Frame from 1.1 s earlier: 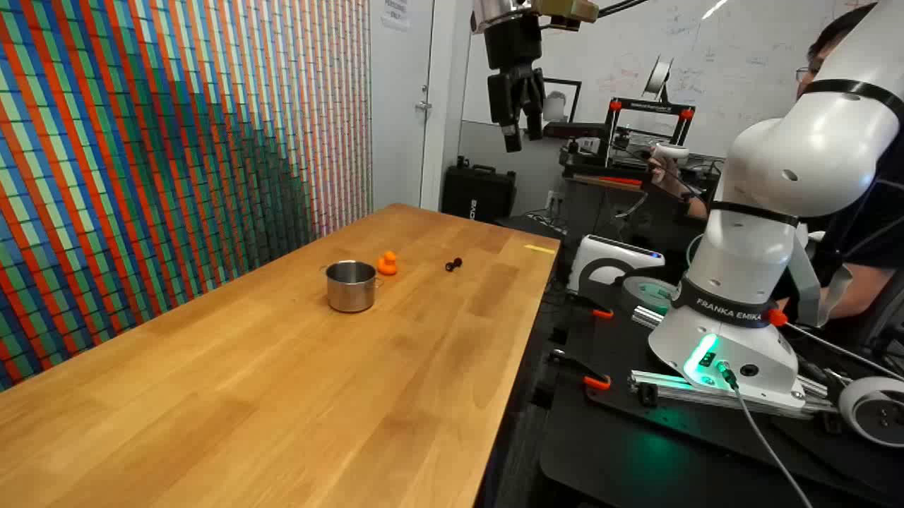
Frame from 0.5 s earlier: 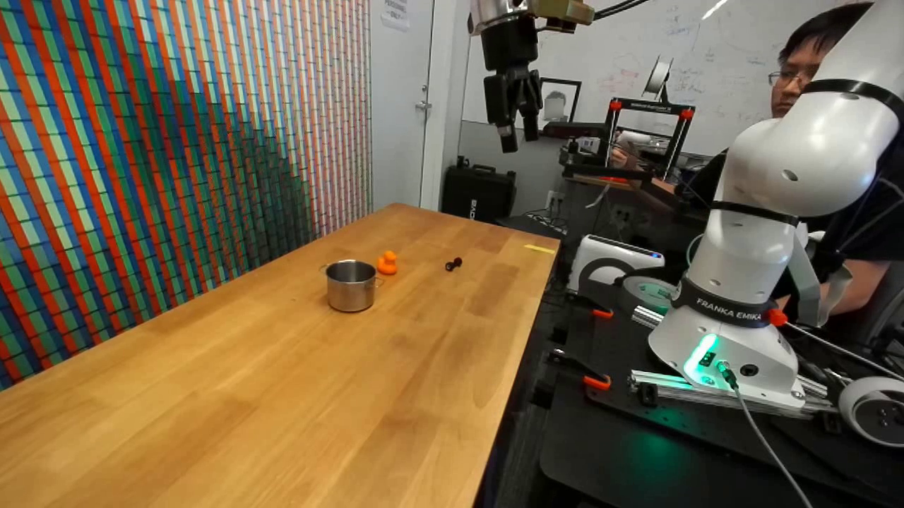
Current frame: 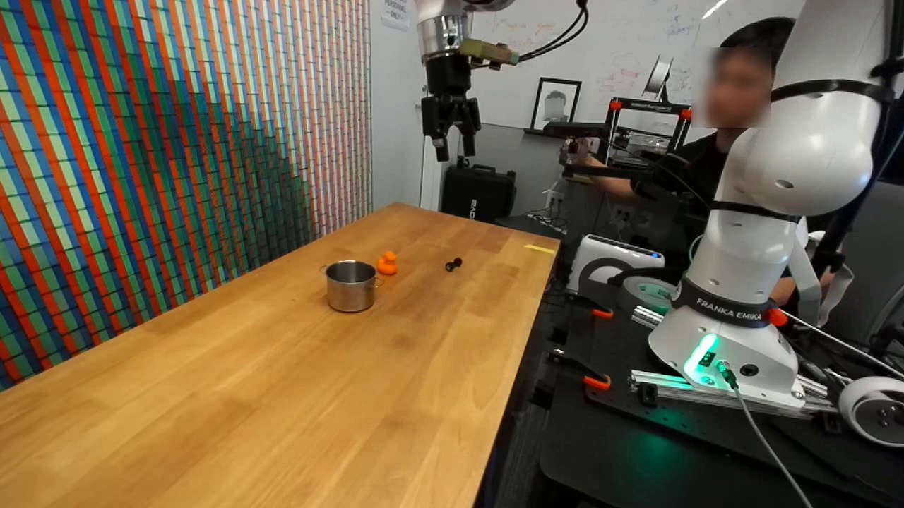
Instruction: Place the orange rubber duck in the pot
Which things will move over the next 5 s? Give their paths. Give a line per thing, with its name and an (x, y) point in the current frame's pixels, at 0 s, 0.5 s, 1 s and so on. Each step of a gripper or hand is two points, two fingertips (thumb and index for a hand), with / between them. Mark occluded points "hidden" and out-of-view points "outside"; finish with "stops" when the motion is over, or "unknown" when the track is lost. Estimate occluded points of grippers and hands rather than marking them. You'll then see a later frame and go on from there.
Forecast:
orange rubber duck: (387, 264) (387, 264) (387, 264) (387, 264) (387, 264) (388, 263) (391, 262) (388, 239) (372, 238) (352, 254) (355, 288)
white VR controller: (578, 148) (567, 165) (557, 181) (547, 196) (547, 200) (551, 199) (561, 190) (570, 175) (562, 174) (552, 175) (565, 154)
human hand: (581, 143)/(568, 147) (569, 160)/(556, 164) (557, 177)/(545, 180) (547, 194)/(534, 197) (548, 199)/(534, 201) (551, 197)/(537, 200) (563, 186)/(549, 191) (573, 171)/(560, 176) (564, 170)/(551, 174) (552, 171)/(539, 174) (565, 150)/(552, 154)
gripper: (470, 156)/(446, 162) (417, 193)/(394, 201) (397, 234)/(375, 246) (393, 248)/(373, 263) (402, 264)/(382, 281) (398, 265)/(381, 279) (394, 267)/(384, 274) (398, 249)/(387, 255) (379, 235)/(365, 239) (357, 262)/(342, 267) (362, 262)/(328, 272)

